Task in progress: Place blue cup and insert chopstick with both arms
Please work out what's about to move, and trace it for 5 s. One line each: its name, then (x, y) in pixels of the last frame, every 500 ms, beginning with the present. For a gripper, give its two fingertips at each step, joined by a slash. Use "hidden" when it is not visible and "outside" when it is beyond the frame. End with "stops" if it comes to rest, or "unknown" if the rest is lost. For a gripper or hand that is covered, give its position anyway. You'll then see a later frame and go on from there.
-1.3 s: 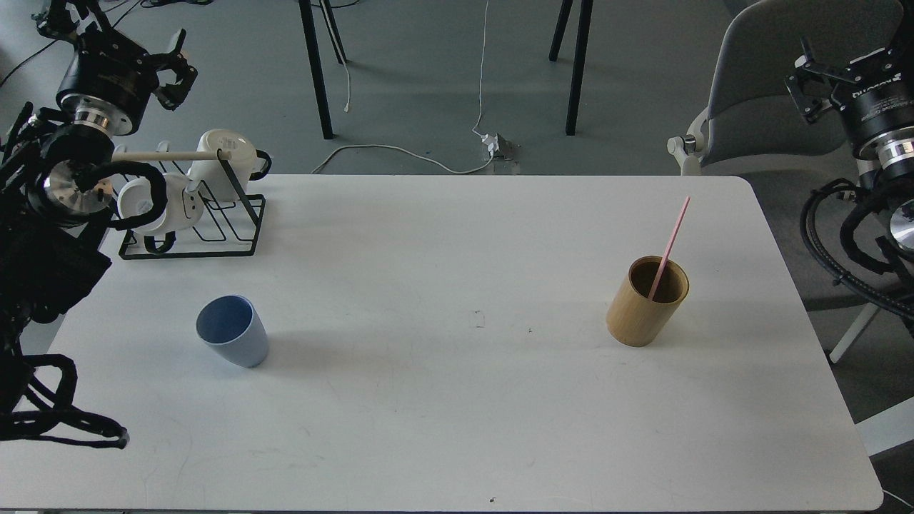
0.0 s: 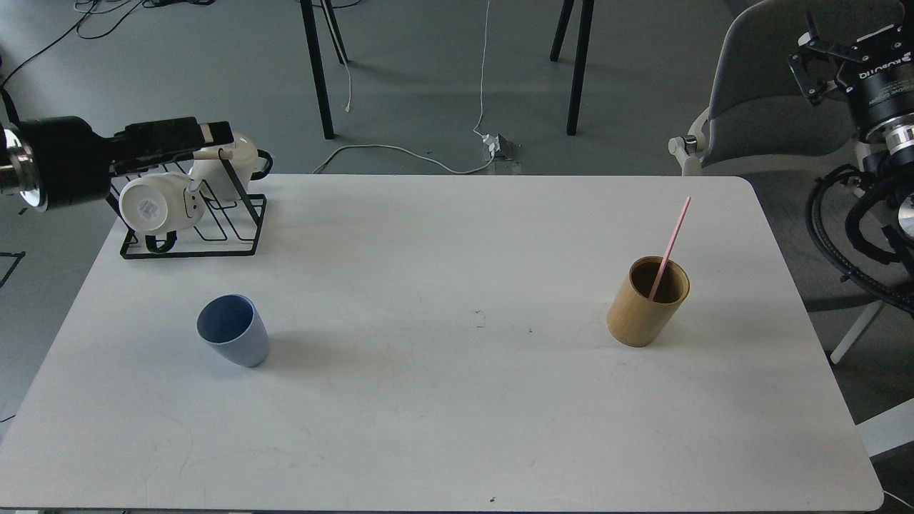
blue cup: (233, 331) (233, 331) (233, 331) (234, 325) (302, 285) (393, 269) (449, 301) (474, 317) stops
robot's left gripper: (221, 120)/(186, 142) (198, 260)/(153, 251) (207, 292)/(178, 279) (205, 310)/(202, 309) (235, 244)/(235, 244) (445, 234)/(444, 234) (456, 276)/(455, 274) (469, 293)/(447, 272) (495, 134)/(450, 144) outside/(346, 3) outside/(224, 10)
robot's right gripper: outside/(812, 10) outside/(820, 16) outside/(822, 16) outside/(826, 15) outside/(848, 14) outside outside outside outside outside/(847, 15) (687, 119)/(726, 137)

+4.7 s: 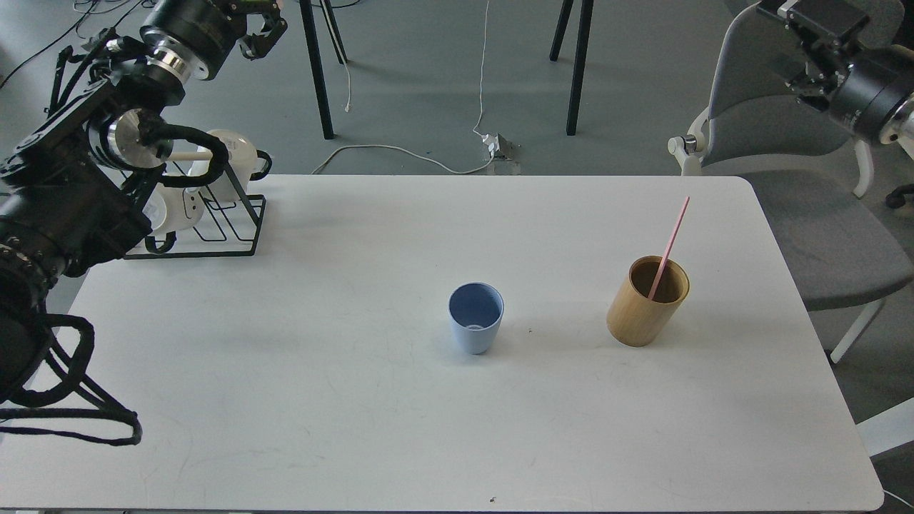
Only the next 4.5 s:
pink chopstick: (665, 260) (665, 260) (665, 260) (657, 253) (661, 92) (490, 191) (471, 242) (468, 276) stops
robot's left gripper: outside outside/(231, 34) outside/(228, 34) outside/(223, 27) outside/(183, 11) outside/(178, 9) outside/(176, 11) outside/(171, 6) outside/(158, 3) outside/(189, 10)
robot's right gripper: (761, 5)/(772, 57) (655, 208)/(695, 207) (639, 242)/(656, 240) (652, 229)/(653, 229) (673, 75)/(674, 75) (478, 161)/(479, 160) (465, 213)/(468, 212) (456, 237)/(488, 228) (535, 52)/(572, 81) outside/(715, 18)

